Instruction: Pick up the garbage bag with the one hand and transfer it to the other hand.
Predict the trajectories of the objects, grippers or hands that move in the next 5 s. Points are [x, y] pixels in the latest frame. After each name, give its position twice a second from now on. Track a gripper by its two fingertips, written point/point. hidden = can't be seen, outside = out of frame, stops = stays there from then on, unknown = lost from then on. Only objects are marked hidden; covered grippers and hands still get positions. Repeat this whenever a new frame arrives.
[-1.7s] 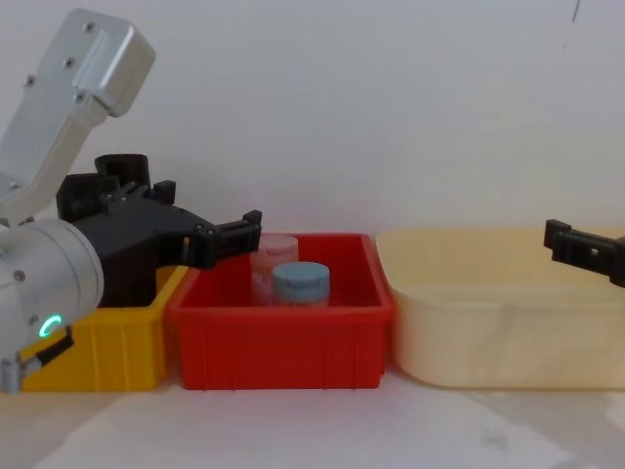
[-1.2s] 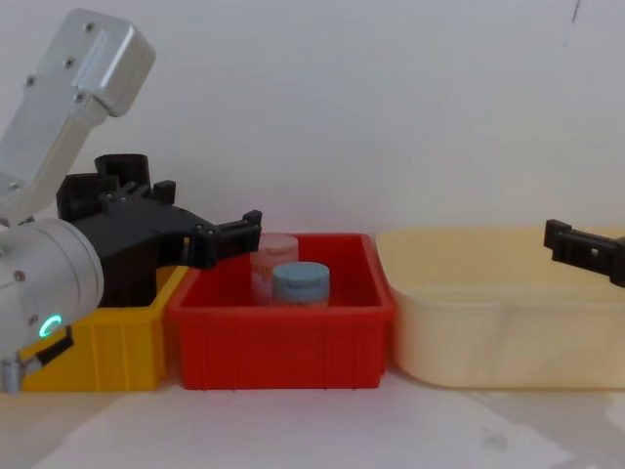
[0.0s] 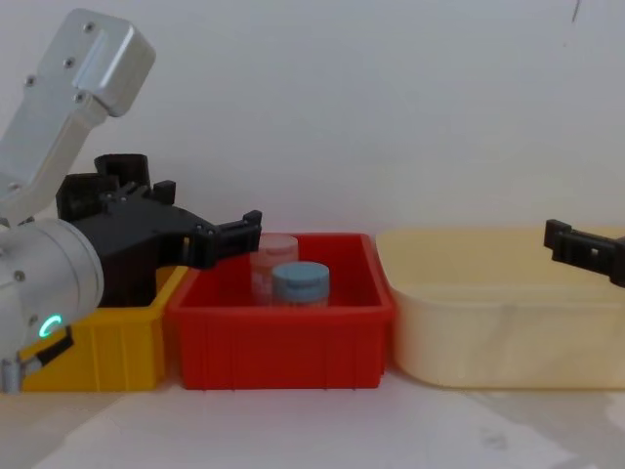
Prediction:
left gripper: [256, 230]/[169, 193] [159, 190]/[99, 167] [62, 151]/[28, 141] [19, 143]/[0, 140] [12, 156]/[0, 156] [52, 165]/[23, 164] [90, 170]/[61, 168] [103, 178]/[75, 178] [117, 187]/[90, 189] [120, 188]/[94, 190] [122, 189]/[98, 191]
right gripper: [549, 235]/[623, 203] [474, 204]/[523, 184] [399, 172]/[422, 166] [354, 157]/[366, 155] [330, 154]/[342, 149] [332, 149]/[345, 144] [343, 146]/[357, 141] [356, 143]/[372, 138] [369, 141]/[387, 136] [344, 177]/[359, 172] [311, 222]/[325, 217]

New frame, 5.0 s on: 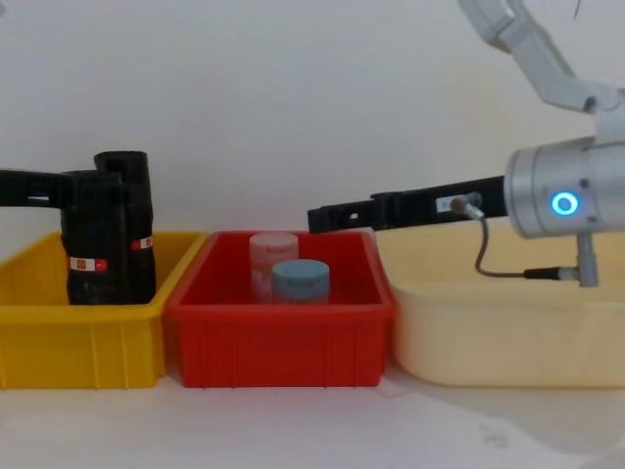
black garbage bag roll: [97, 263] [97, 263] [97, 263] [97, 263] [97, 263] [96, 263] [95, 263] [94, 263] [94, 263] [104, 203] [139, 105]
blue-lidded toothpick jar: [301, 313] [301, 313] [301, 313] [300, 313] [297, 313] [292, 313] [292, 313] [292, 313] [292, 313] [295, 253] [337, 153]
left gripper: [122, 189]/[98, 191] [122, 189]/[98, 191] [122, 189]/[98, 191] [122, 189]/[98, 191] [122, 189]/[98, 191] [121, 188]/[106, 191] [119, 187]/[113, 191] [119, 187]/[113, 191] [118, 187]/[112, 191] [125, 126]/[117, 127] [159, 35]/[148, 32]
right gripper: [311, 222]/[325, 217] [283, 244]/[302, 238] [258, 264]/[282, 256] [253, 277]/[276, 266] [254, 288]/[272, 275] [257, 289]/[269, 278] [257, 289]/[269, 278] [257, 289]/[269, 278] [257, 289]/[269, 278] [263, 226]/[273, 219] [307, 120]/[316, 119]

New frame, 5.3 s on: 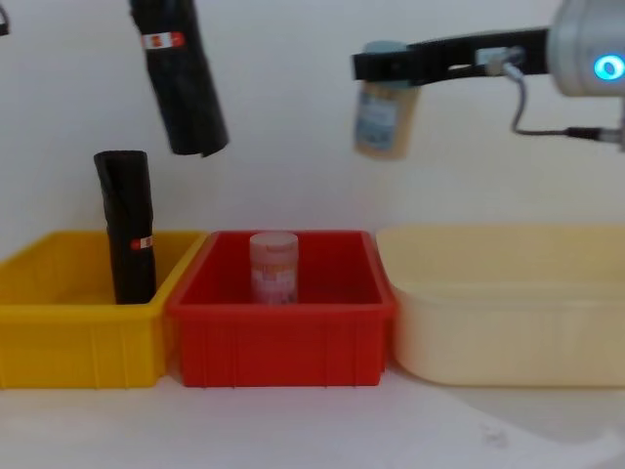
black garbage bag roll: [174, 58] [287, 70] [381, 81] [410, 81] [418, 81] [421, 81] [421, 81] [422, 81] [421, 81] [413, 82] [414, 82]
blue-lidded toothpick jar: [386, 101] [491, 139] [540, 169] [509, 289] stops
left gripper: [190, 0]/[183, 0] [300, 0]/[294, 0] [399, 0]/[395, 0] [432, 2]/[429, 0] [441, 2]/[438, 0] stops
right gripper: [355, 66]/[365, 68] [460, 107]/[469, 106] [509, 140]/[517, 137] [513, 147]/[523, 146] [485, 126]/[498, 126] [433, 85]/[444, 86] [416, 76]/[428, 78] [402, 79]/[414, 80] [386, 82]/[399, 82] [366, 88]/[382, 86] [361, 89]/[376, 86]

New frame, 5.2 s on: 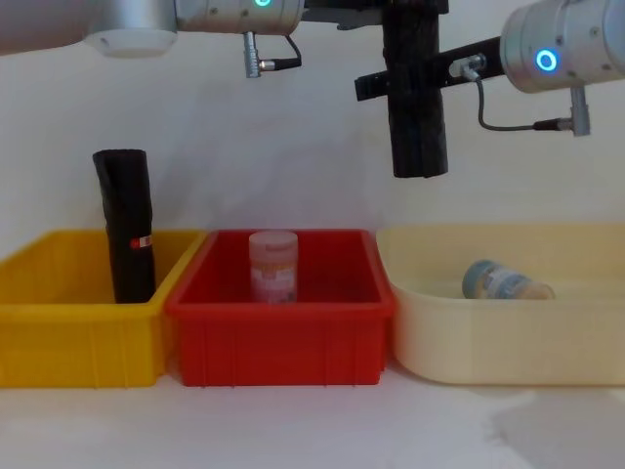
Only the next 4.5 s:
black garbage bag roll: [414, 82] [405, 82] [404, 82] [403, 82] [429, 92] [528, 145] [604, 266] [623, 313] stops
left gripper: [445, 2]/[442, 0] [445, 2]/[442, 0] [445, 2]/[442, 0] [449, 0]/[439, 0] [462, 0]/[432, 0] stops
right gripper: [358, 89]/[373, 86] [369, 88]/[379, 85] [368, 88]/[378, 85] [367, 88]/[377, 85] [394, 88]/[403, 85] [482, 85]/[491, 83] [519, 89]/[528, 87] [525, 91]/[534, 90] stops

